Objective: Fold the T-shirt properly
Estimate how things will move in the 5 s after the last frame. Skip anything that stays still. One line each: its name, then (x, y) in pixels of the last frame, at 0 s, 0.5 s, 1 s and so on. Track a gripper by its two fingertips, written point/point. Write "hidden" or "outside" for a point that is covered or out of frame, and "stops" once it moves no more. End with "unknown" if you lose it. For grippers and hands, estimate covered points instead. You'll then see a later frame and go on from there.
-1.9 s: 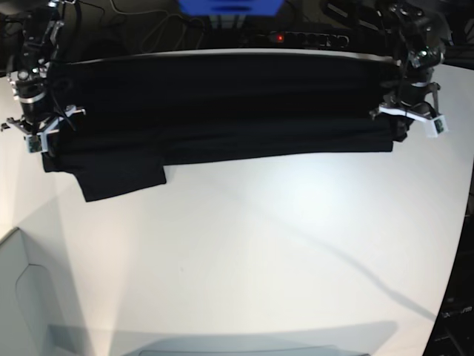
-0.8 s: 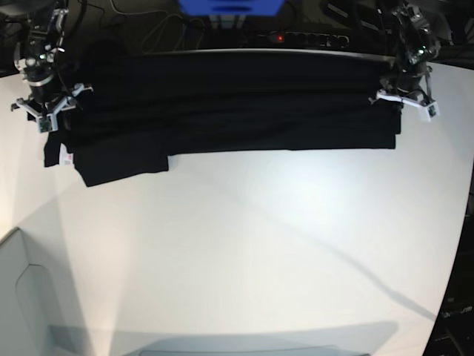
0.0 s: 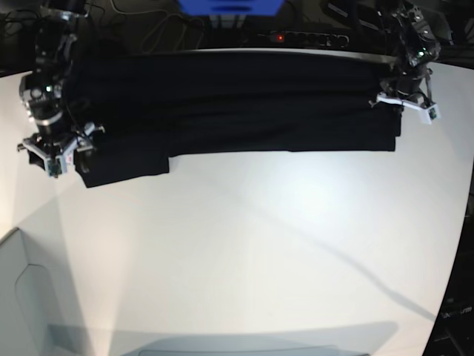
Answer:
robot's left gripper: (396, 114)/(395, 114) (396, 112)/(395, 113) (397, 114)/(396, 114) (396, 118)/(396, 119) (397, 118)/(397, 119) (403, 123)/(402, 123) (402, 116)/(401, 116) (401, 109)/(400, 110) (408, 106)/(394, 112) (413, 110)/(398, 116) (413, 101)/(392, 110)
robot's right gripper: (87, 171)/(61, 176) (100, 184)/(77, 187) (84, 188)/(82, 188) (69, 157)/(67, 157) (57, 128)/(55, 129) (61, 101)/(59, 102) (62, 101)/(59, 101) (48, 101)/(28, 102) (99, 92)/(79, 94) (96, 101)/(77, 103) (97, 101)/(77, 103)

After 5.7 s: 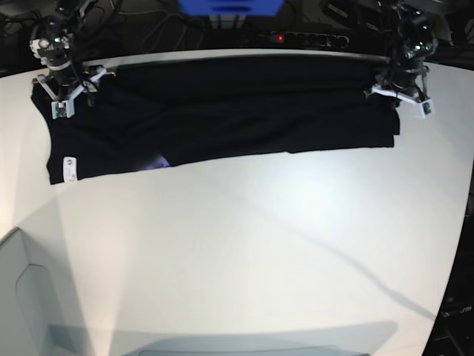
black T-shirt: (210, 112) (205, 116) (194, 119) (173, 120) (162, 120) (159, 120) (159, 120) (159, 121) (160, 122) stops
robot's left gripper: (386, 102)/(383, 104) (395, 127)/(392, 128) (306, 134)/(303, 134) (231, 139)/(228, 138) (187, 134)/(184, 132) (167, 131)/(165, 129) (167, 150)/(154, 139) (230, 151)/(216, 143) (166, 113)/(157, 100) (246, 142)/(233, 133) (263, 149)/(250, 142)
robot's right gripper: (97, 101)/(78, 103) (101, 103)/(82, 105) (102, 103)/(83, 105) (102, 103)/(83, 105) (102, 103)/(83, 105) (102, 103)/(83, 105) (102, 103)/(83, 105) (103, 105)/(84, 107) (104, 106)/(84, 108) (92, 126)/(67, 127) (68, 145)/(44, 144)

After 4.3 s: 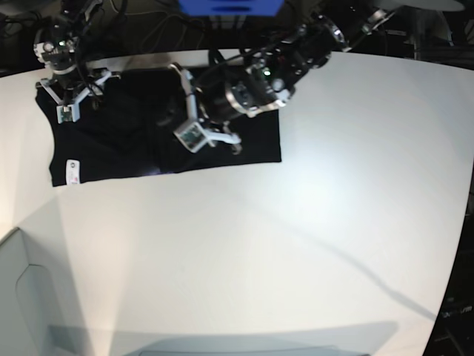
black T-shirt: (160, 122) (162, 122) (163, 127) (164, 129) (171, 132) (190, 136) (209, 139) (223, 142) (224, 141) (231, 138) (231, 137)
robot's left gripper: (180, 140)/(169, 127) (266, 138)/(253, 131) (264, 159)/(251, 152) (264, 157)/(251, 150) (265, 157)/(252, 150) (265, 158)/(252, 151) (266, 158)/(253, 152) (276, 166)/(262, 160) (313, 151)/(299, 149) (319, 167)/(305, 165) (369, 162)/(356, 163)
robot's right gripper: (100, 106)/(81, 109) (71, 141)/(46, 140) (68, 136)/(46, 134) (78, 133)/(60, 131) (72, 130)/(69, 130) (95, 154)/(91, 154) (233, 150)/(230, 153) (258, 149)/(254, 152) (264, 151)/(260, 154) (273, 143)/(270, 146) (262, 135)/(248, 151)

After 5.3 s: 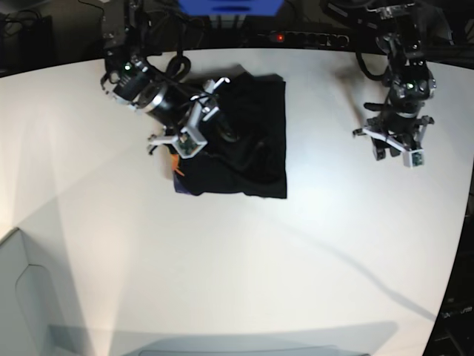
black T-shirt: (230, 136) (230, 136) (231, 136) (232, 136) (230, 136) (223, 136) (214, 135) (206, 135) stops
robot's left gripper: (392, 158)/(379, 160) (408, 157)/(395, 160) (414, 154)/(401, 157) (414, 154)/(401, 158) (428, 153)/(415, 157) (428, 149)/(416, 153) (436, 146)/(424, 151) (433, 143)/(422, 147) stops
robot's right gripper: (236, 136)/(220, 151) (233, 141)/(218, 154) (249, 123)/(247, 126) (250, 99)/(233, 122) (183, 134)/(163, 149) (188, 138)/(166, 151) (149, 152)/(126, 161) (243, 110)/(223, 129) (264, 68)/(249, 89) (265, 66)/(250, 87) (264, 70)/(248, 89)

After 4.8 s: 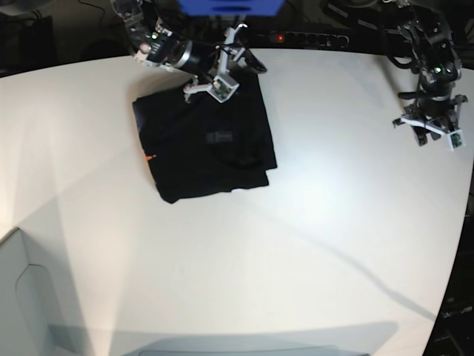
black T-shirt: (206, 135) (206, 135) (206, 135) (206, 135) (207, 135) (208, 135) (214, 134) (230, 129) stops
robot's left gripper: (434, 141)/(422, 145) (434, 141)/(422, 145) (434, 142)/(422, 146) (381, 156)/(369, 159) (269, 137)/(244, 132) (239, 135)/(228, 133) (260, 136)/(259, 135) (272, 118)/(271, 118) (287, 115)/(269, 114) (305, 121)/(282, 123) (290, 122)/(270, 127)
robot's right gripper: (263, 70)/(248, 90) (262, 72)/(250, 87) (259, 78)/(258, 79) (255, 82)/(254, 83) (191, 124)/(179, 134) (184, 128)/(171, 137) stops

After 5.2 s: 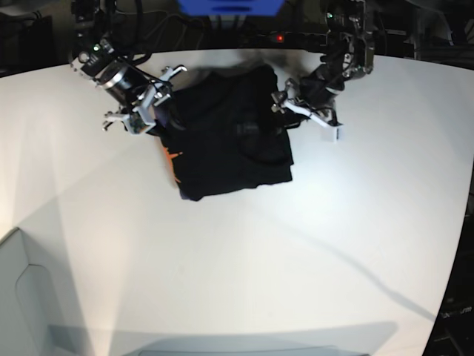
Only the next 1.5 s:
black T-shirt: (225, 132) (202, 133) (180, 134) (161, 135)
robot's left gripper: (285, 125)/(267, 130) (256, 139)/(254, 139) (225, 177)/(223, 175) (166, 188)/(166, 186)
robot's right gripper: (186, 126)/(173, 136) (165, 134)/(151, 143) (94, 162)/(80, 163) (80, 147)/(66, 146)

